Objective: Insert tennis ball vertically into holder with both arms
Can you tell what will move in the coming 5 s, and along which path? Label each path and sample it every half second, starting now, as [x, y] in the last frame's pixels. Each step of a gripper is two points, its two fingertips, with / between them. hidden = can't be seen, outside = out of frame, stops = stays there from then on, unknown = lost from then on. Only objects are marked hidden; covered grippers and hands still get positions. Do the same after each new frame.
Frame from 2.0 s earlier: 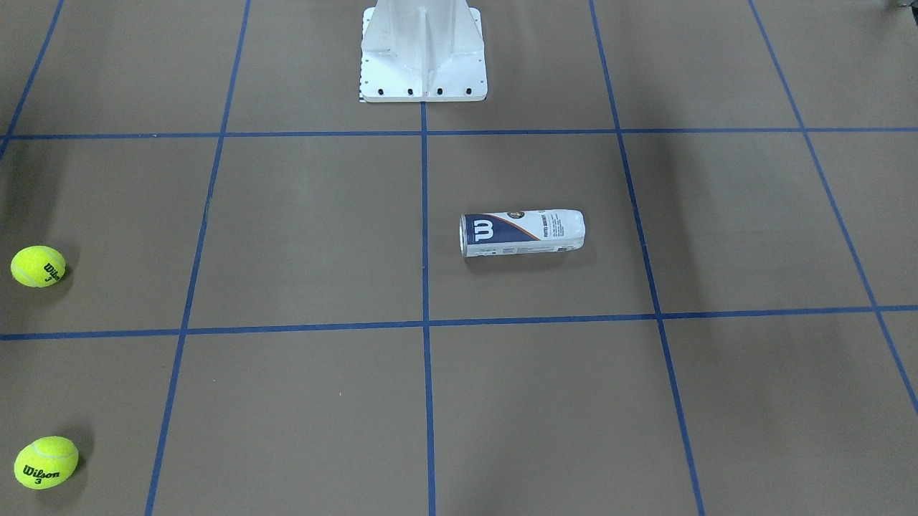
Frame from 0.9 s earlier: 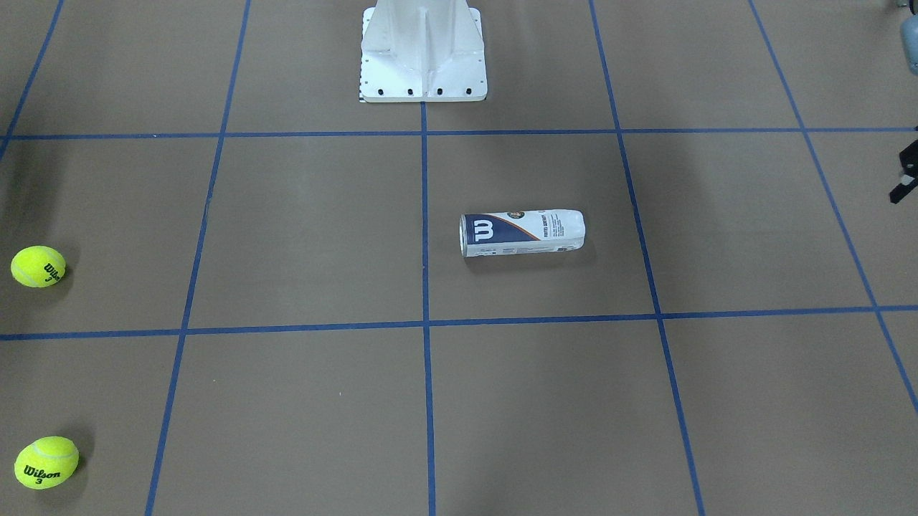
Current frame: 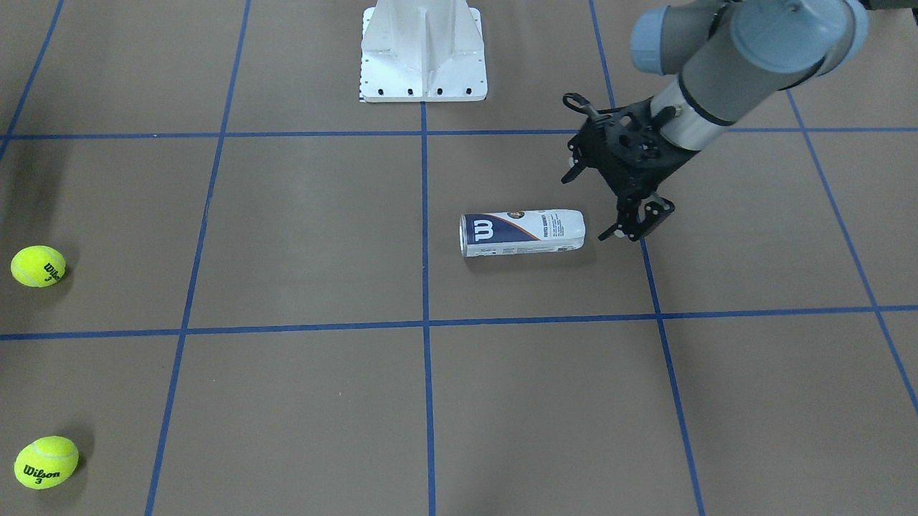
white Wilson tennis ball can: [522, 232] [522, 232] [522, 232] [522, 232] [522, 232] [522, 232] [522, 232] [522, 232] [523, 233] [510, 227] [480, 213]
robot's left gripper: [602, 234]/[568, 182] [505, 234]/[488, 185] [471, 240]/[462, 196] [461, 252]/[454, 210] [460, 252]/[455, 211] [461, 250]/[456, 210] [462, 250]/[457, 210] [463, 252]/[458, 213] [463, 251]/[459, 216] [457, 247]/[453, 215] [427, 225]/[414, 194]

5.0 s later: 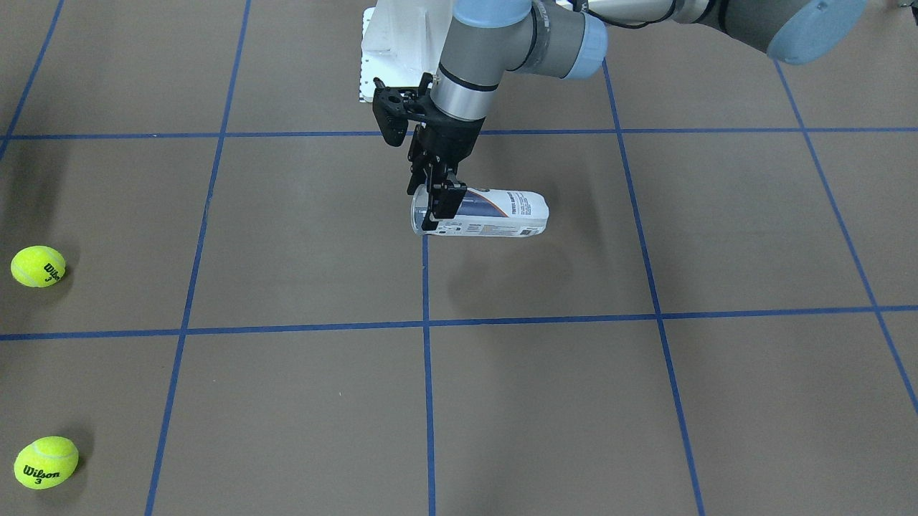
white Wilson tennis ball can: [480, 214] [463, 203] [446, 192] [485, 235] [491, 244] stops
robot's left gripper: [429, 226]/[416, 194] [423, 210]/[390, 176] [467, 184]/[426, 144] [517, 229]/[476, 192] [524, 245]/[484, 210] [519, 244]/[481, 210] [517, 244]/[476, 208] [521, 241]/[473, 199] [525, 212]/[472, 167] [601, 211]/[543, 174] [629, 222]/[583, 191]

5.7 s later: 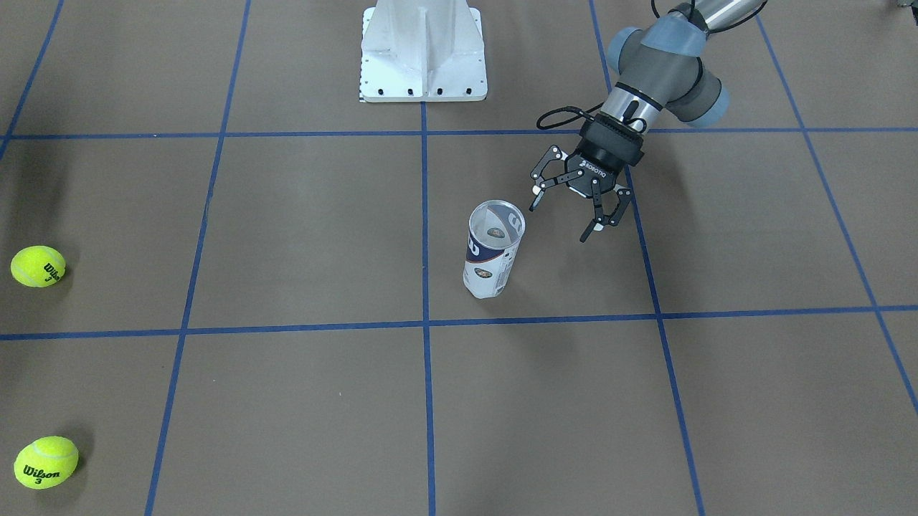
yellow tennis ball: [39, 267] [39, 267] [39, 267] [39, 267] [39, 267] [39, 267] [39, 267] [35, 265] [59, 269] [103, 277] [156, 258]
robot's left gripper: [578, 239]/[533, 210] [554, 242]/[508, 215] [554, 243]/[508, 216] [556, 245]/[510, 219] [555, 246]/[509, 220] [556, 246]/[510, 221] [557, 248]/[511, 223] [554, 248]/[508, 222] [551, 249]/[505, 223] [524, 258]/[479, 233] [514, 261]/[469, 237]
robot's right gripper: outside outside [32, 250]/outside [50, 260]/outside [57, 266]/outside [64, 264]/[7, 275] [64, 263]/[14, 273] [59, 262]/[20, 270] [67, 266]/[28, 276] [124, 278]/[85, 285] [170, 266]/[132, 272]

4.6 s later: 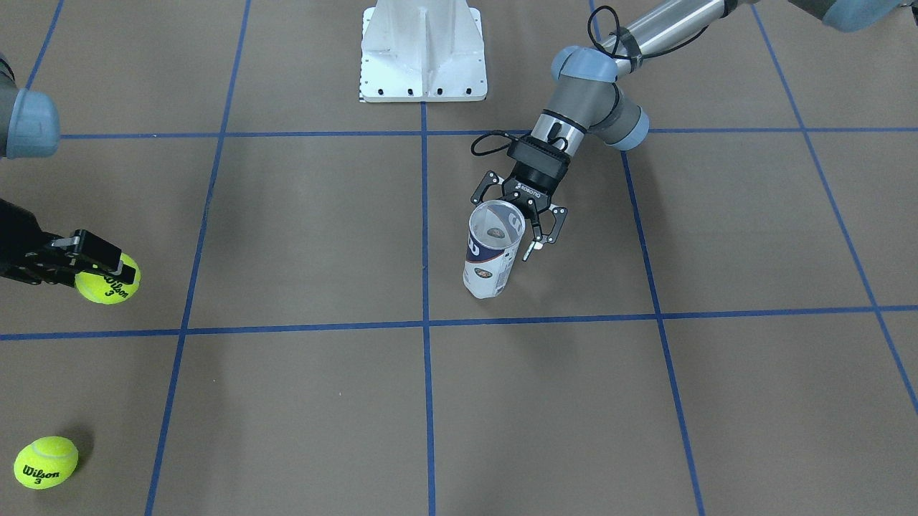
yellow tennis ball: [108, 278] [162, 255] [217, 233] [271, 211] [321, 193] [370, 176] [409, 186] [445, 207] [464, 222] [472, 233] [480, 244]
robot's left gripper: [521, 258]/[476, 234] [514, 262]/[469, 238] [511, 263]/[465, 240] [506, 269]/[460, 246] [510, 278]/[464, 255] [500, 285]/[453, 263] [498, 287]/[454, 266] [496, 288]/[457, 270] stops
robot's right gripper: [130, 278]/[92, 285] [178, 264]/[139, 270] [245, 236]/[206, 242] [299, 211]/[260, 217] [372, 184]/[330, 192] [399, 173]/[357, 183] [441, 178]/[397, 187] [477, 204]/[430, 212] [501, 223]/[454, 229] [509, 223]/[463, 228] [509, 223]/[463, 228]

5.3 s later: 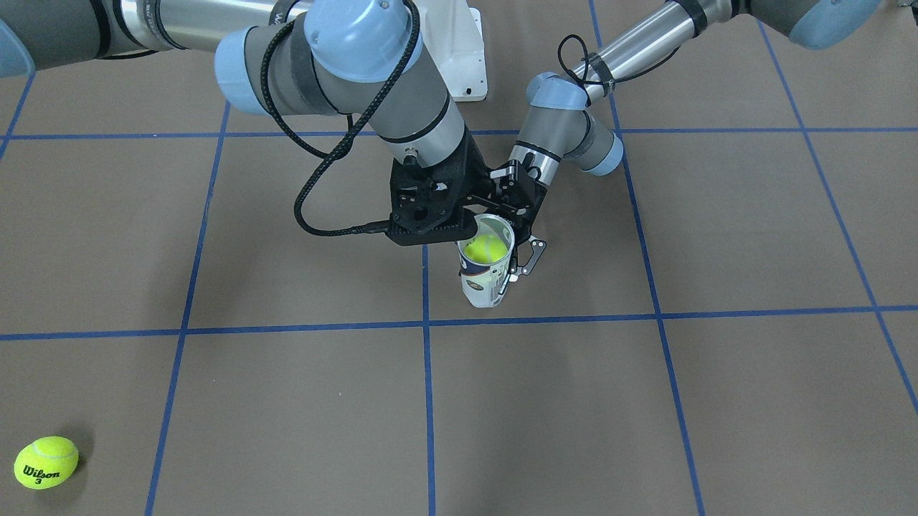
yellow tennis ball: [485, 249] [488, 263] [489, 265] stops
yellow Wilson 3 tennis ball: [46, 463] [46, 463] [46, 463] [46, 463] [46, 463] [46, 463] [46, 463] [46, 463] [74, 457] [106, 450] [143, 439]
robot's right gripper: [516, 223]/[454, 229] [518, 223]/[454, 230] [425, 295]/[356, 302] [213, 380]/[136, 395] [58, 421]/outside [48, 440]/outside [71, 434]/outside [74, 436]/outside [74, 445]/[11, 467] [67, 466]/[15, 486] [163, 425]/[111, 439]

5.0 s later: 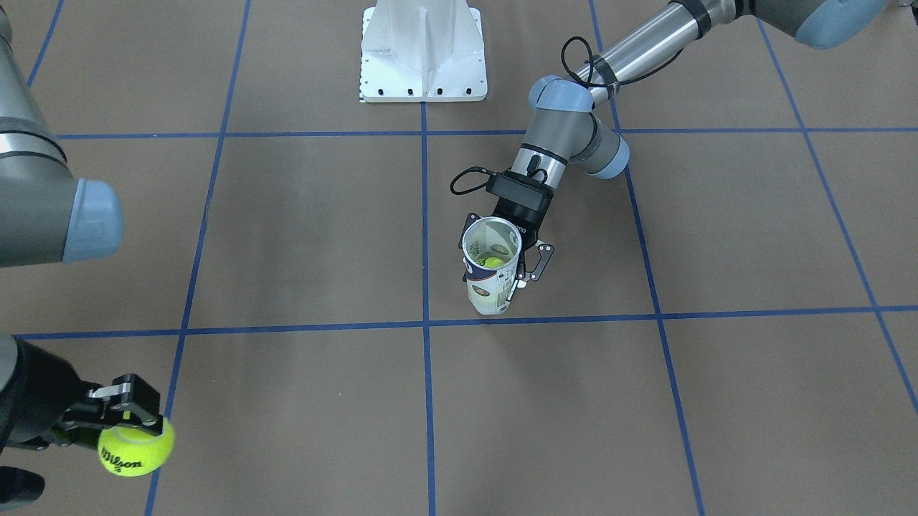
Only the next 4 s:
yellow Wilson 3 tennis ball: [136, 443] [324, 328] [462, 244] [479, 235] [486, 241] [486, 257] stops
robot's left gripper: [504, 298]/[466, 281] [503, 298]/[465, 280] [501, 297]/[463, 279] [500, 297]/[462, 279] [501, 297]/[462, 279] [501, 296]/[461, 277] [507, 295]/[458, 273] [506, 293]/[458, 269] [507, 285]/[460, 260]
robot's right gripper: [155, 430]/[103, 444] [395, 295]/[348, 301] [492, 226]/[446, 231] [506, 220]/[463, 225] [512, 216]/[460, 222] [519, 213]/[452, 221] stops

